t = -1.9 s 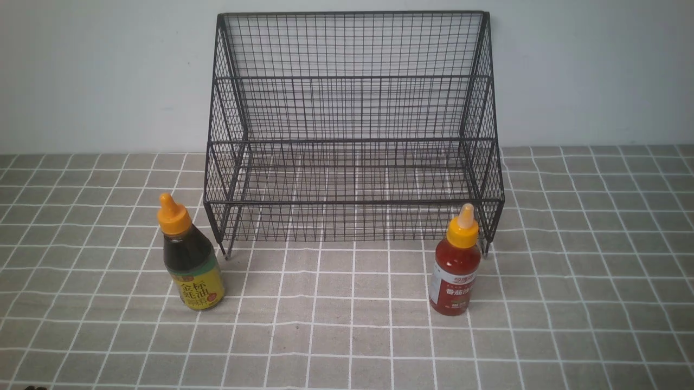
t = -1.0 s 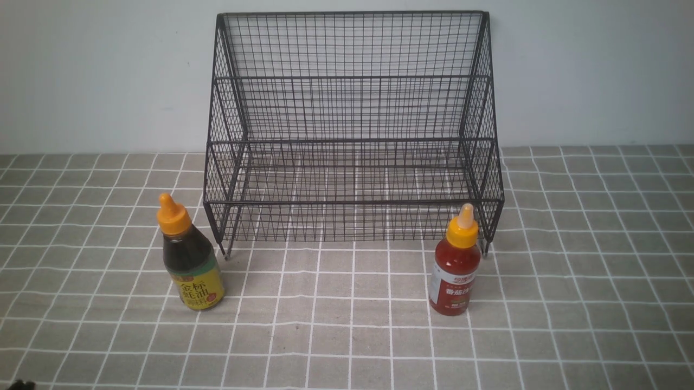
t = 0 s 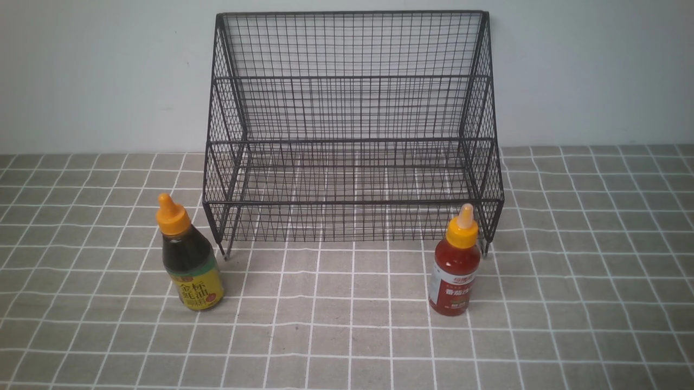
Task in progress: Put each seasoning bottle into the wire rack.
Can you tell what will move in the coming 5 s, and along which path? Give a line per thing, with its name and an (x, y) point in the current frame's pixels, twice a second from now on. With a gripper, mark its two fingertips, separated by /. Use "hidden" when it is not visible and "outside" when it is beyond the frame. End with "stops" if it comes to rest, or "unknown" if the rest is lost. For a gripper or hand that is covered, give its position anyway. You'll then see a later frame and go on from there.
dark sauce bottle with yellow label: (192, 260) (192, 260) (192, 260) (192, 260) (187, 224) (183, 189) (190, 158) (239, 149) (260, 168) (273, 180) (273, 180)
robot's left gripper: outside outside (94, 235)/(94, 235) (128, 196)/(181, 202) (170, 223)/(209, 231) (169, 218)/(193, 223) (144, 90)/(172, 93) (229, 115)/(251, 121) (254, 146)/(277, 155) (216, 106)/(238, 111) (122, 193)/(122, 193)
robot's right gripper: outside outside outside outside outside outside outside outside outside (573, 234)/(579, 232) (450, 214)/(495, 199)

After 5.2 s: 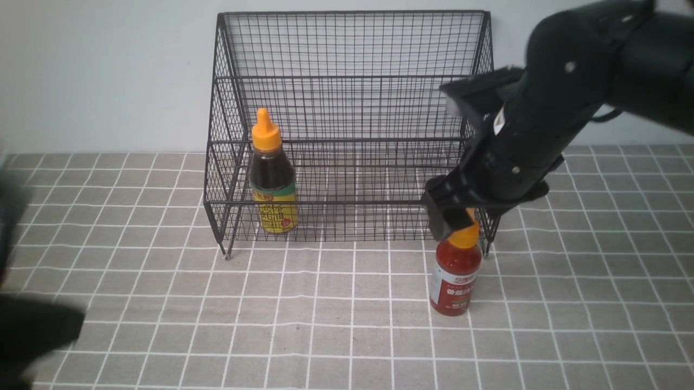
red sauce bottle with orange cap: (455, 266) (454, 196) (453, 126) (438, 68) (424, 129) (420, 143) stops
robot's left gripper: (76, 315)/(76, 315) outside outside outside outside outside outside outside outside outside outside
robot's right gripper: (435, 230)/(483, 214) (440, 246)/(463, 238) (440, 80)/(469, 72) (426, 22)/(453, 14) (410, 96)/(433, 91) (401, 115)/(437, 107) outside outside outside outside outside

